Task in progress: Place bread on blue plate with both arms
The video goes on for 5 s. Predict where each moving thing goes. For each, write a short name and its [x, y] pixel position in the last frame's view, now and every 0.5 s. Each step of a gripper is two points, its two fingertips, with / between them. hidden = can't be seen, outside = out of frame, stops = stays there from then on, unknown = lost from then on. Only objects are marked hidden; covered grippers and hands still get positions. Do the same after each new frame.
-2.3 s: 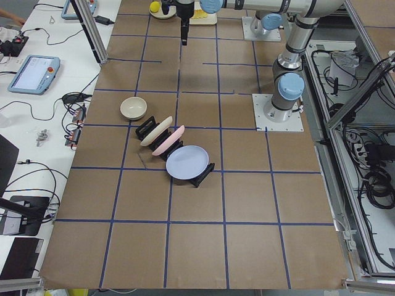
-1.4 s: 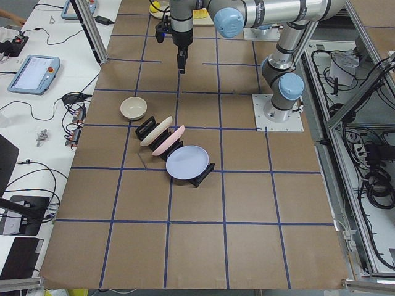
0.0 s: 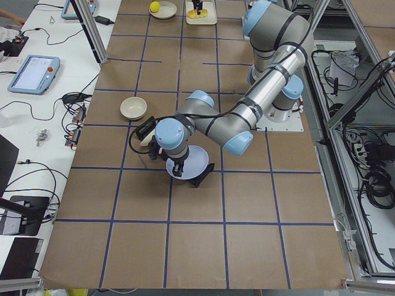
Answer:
blue plate: [187, 162] [187, 162] [187, 162] [187, 162] [189, 157] [195, 146] [200, 136] [199, 110] [194, 81] [188, 59] [182, 48]
robot's left gripper: [181, 171]/[185, 150] [176, 182]/[180, 162] [177, 184]/[181, 165] [179, 183]/[182, 167] [180, 177]/[181, 170] [180, 171]/[181, 170] [187, 159]/[187, 158] [190, 126]/[191, 125] [174, 86]/[175, 85] [172, 61]/[173, 60] [169, 58]/[169, 58]
robot's right gripper: [200, 14]/[196, 9] [199, 9]/[198, 8] outside outside outside stops

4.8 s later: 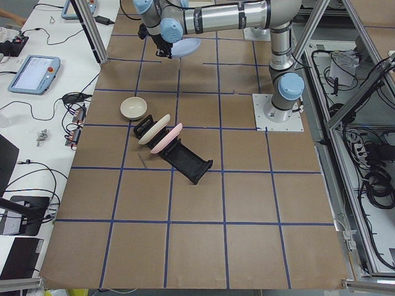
blue plate: [185, 47] [179, 49] [176, 55] [173, 60] stops
yellow bread: hidden hidden hidden hidden hidden hidden hidden [174, 51] [174, 55] [173, 59] [173, 59]
robot's left gripper: [171, 58]/[171, 57] [167, 60]/[168, 59] [167, 60]/[167, 60] [162, 62]/[165, 54] [164, 58]/[170, 46] [173, 49]/[178, 37] [173, 47]/[179, 35] [173, 47]/[179, 35] [173, 47]/[179, 35] [172, 46]/[177, 34] [175, 46]/[179, 34]
robot's right gripper: outside outside outside outside outside [203, 3]/[203, 3] [186, 29]/[186, 28] [176, 46]/[176, 45] [174, 55]/[174, 54] [172, 55]/[172, 48] [175, 30]/[174, 22]

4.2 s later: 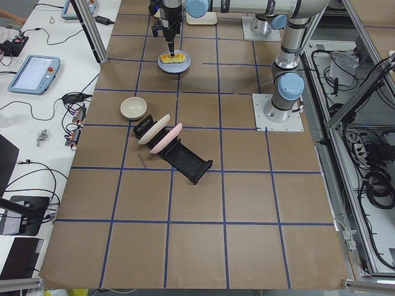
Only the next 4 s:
robot's right gripper: [174, 56]/[174, 53] [172, 46]/[172, 38] [182, 12]/[182, 4] outside outside stops

